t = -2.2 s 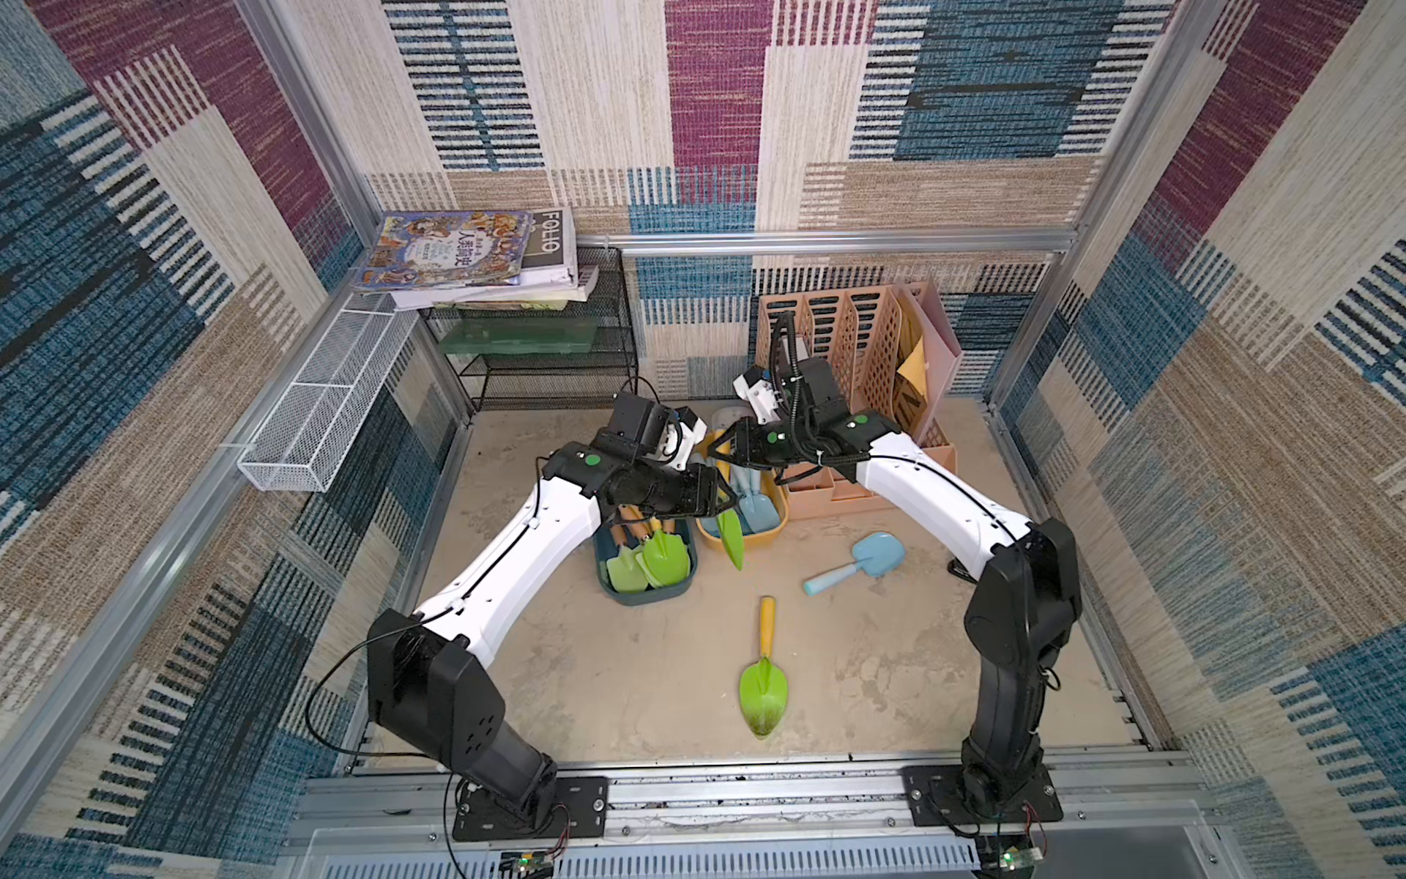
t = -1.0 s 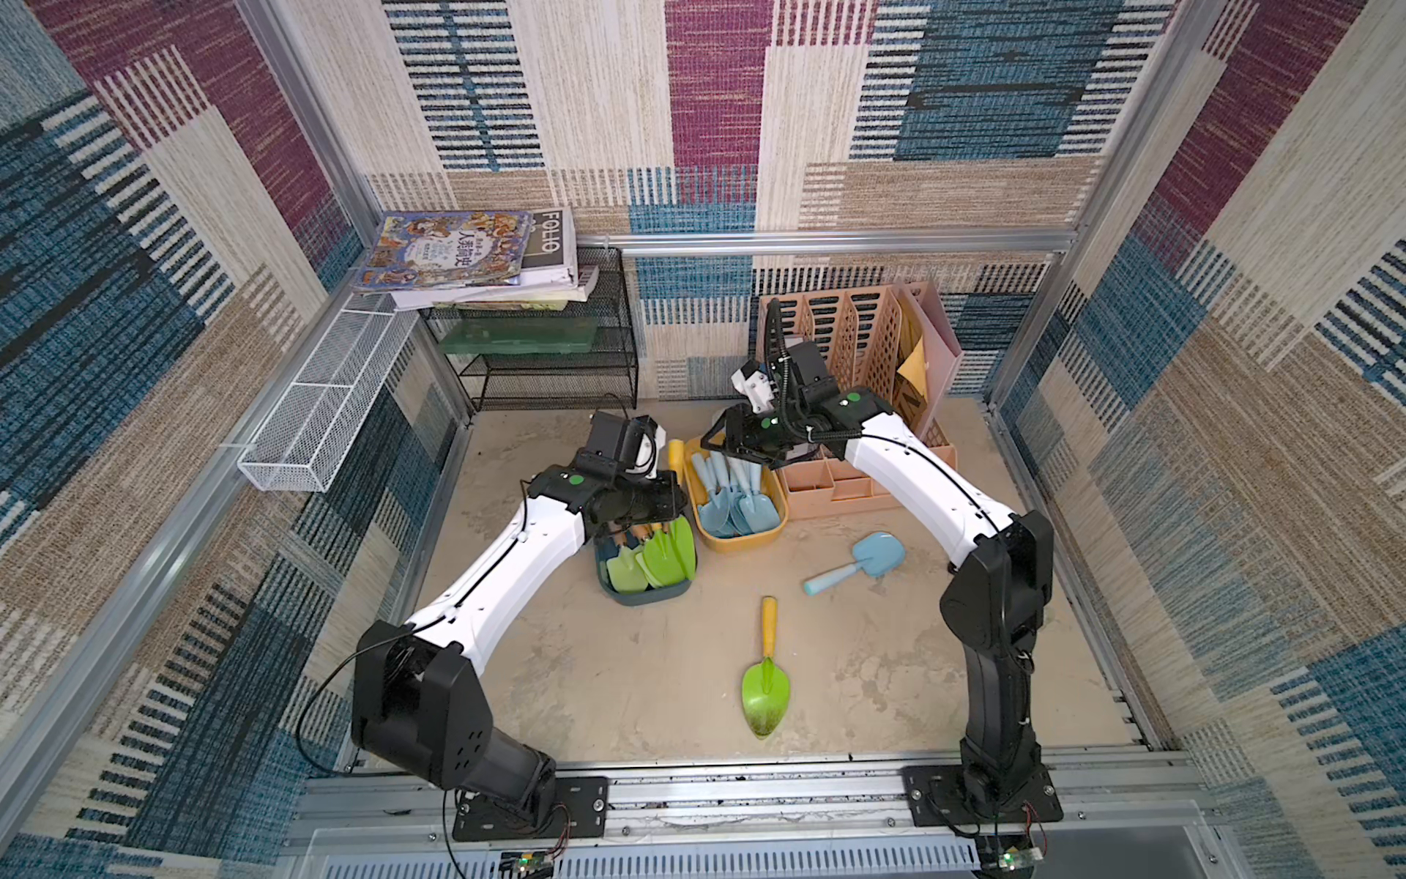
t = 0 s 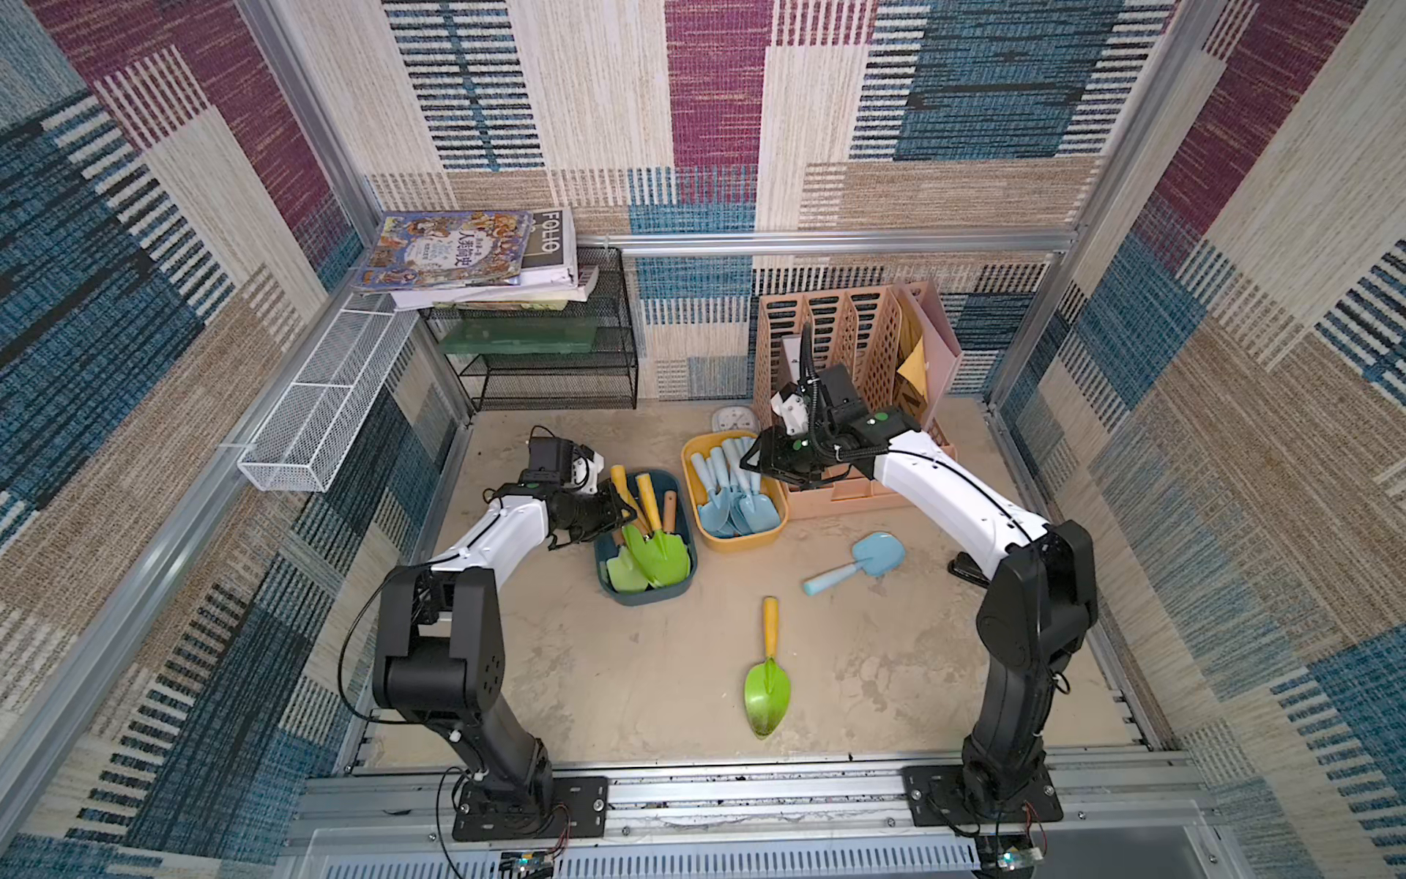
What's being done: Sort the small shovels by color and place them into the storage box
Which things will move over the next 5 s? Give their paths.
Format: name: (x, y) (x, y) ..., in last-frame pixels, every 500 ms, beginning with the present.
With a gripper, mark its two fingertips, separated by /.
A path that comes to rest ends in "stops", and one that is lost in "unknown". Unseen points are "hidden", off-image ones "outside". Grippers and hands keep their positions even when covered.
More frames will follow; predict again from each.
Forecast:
light blue shovel: (857, 563) (857, 563) (857, 563) (857, 563) (856, 562) (855, 559) (856, 556) (853, 564) (836, 559) (798, 516) (768, 491)
robot's left gripper: (629, 518)/(635, 515) (615, 534)/(640, 521) (606, 516)/(626, 508) (649, 523)/(674, 516) (650, 519)/(674, 511) (645, 521)/(669, 512) stops
robot's right gripper: (741, 463)/(761, 470) (741, 461)/(761, 468) (738, 465)/(758, 472) (808, 533)/(834, 538) (834, 591)/(860, 595) (816, 554)/(839, 560) (810, 529)/(832, 534) (804, 543)/(827, 539) (820, 551)/(829, 550) (778, 461)/(788, 459) (742, 451)/(752, 450)

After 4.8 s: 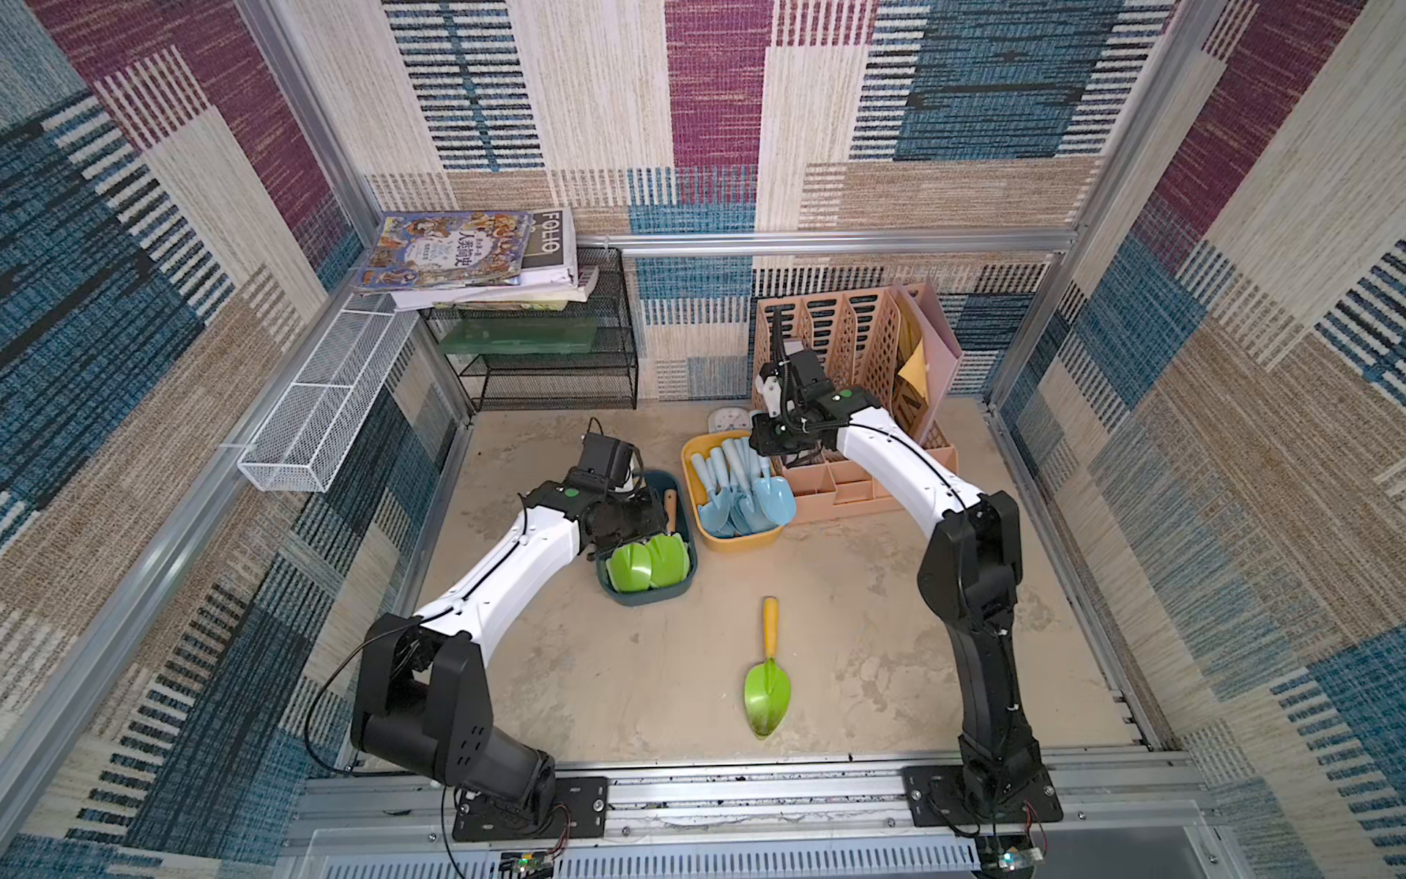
green shovel with yellow handle: (764, 670) (764, 670) (764, 670) (764, 670) (764, 670) (764, 670) (762, 668) (742, 619) (696, 538) (658, 521) (657, 535)
robot's left gripper: (641, 527)/(667, 518) (637, 533)/(665, 524) (673, 544)/(702, 542) (691, 554)/(722, 555) (697, 559)/(730, 562) (750, 599)/(780, 614) (758, 650)/(783, 665) (762, 632)/(770, 636) (681, 509)/(689, 509) (661, 512)/(669, 511) (651, 518)/(682, 510)
robot's right gripper: (751, 443)/(761, 442) (741, 460)/(750, 459) (746, 455)/(756, 455) (736, 457)/(746, 457) (732, 453)/(754, 450) (817, 424)/(843, 426) (849, 476)/(875, 480) stops

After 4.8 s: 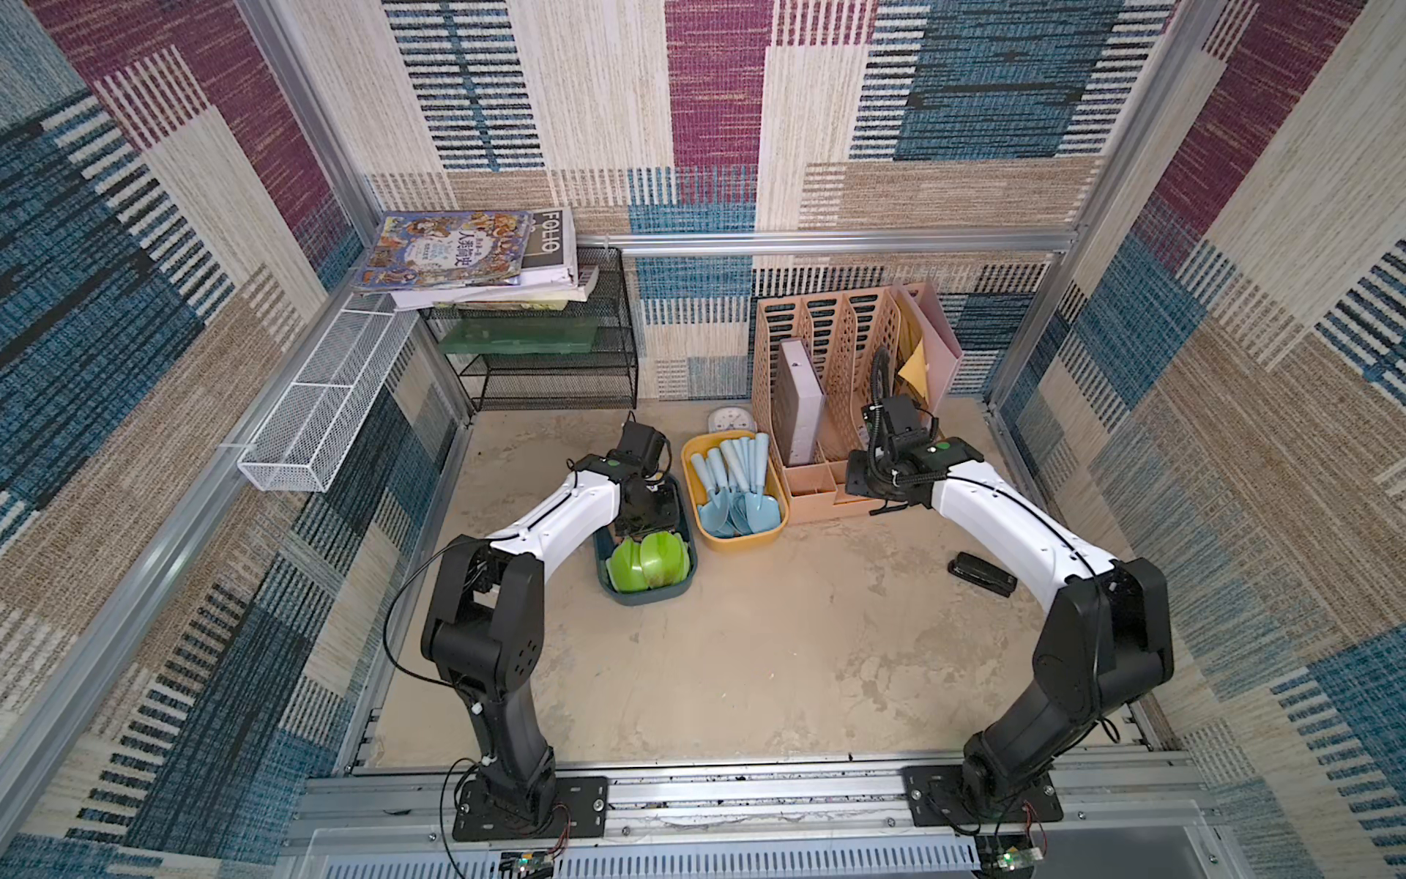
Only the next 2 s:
robot's left gripper: (656, 526)/(674, 521) (627, 497)/(660, 490) (475, 552)/(535, 531) (498, 548)/(551, 531) (529, 536)/(582, 530)
robot's right gripper: (851, 476)/(877, 480) (877, 486)/(904, 491) (948, 547)/(1000, 560) (934, 526)/(982, 536) (923, 523)/(977, 527)

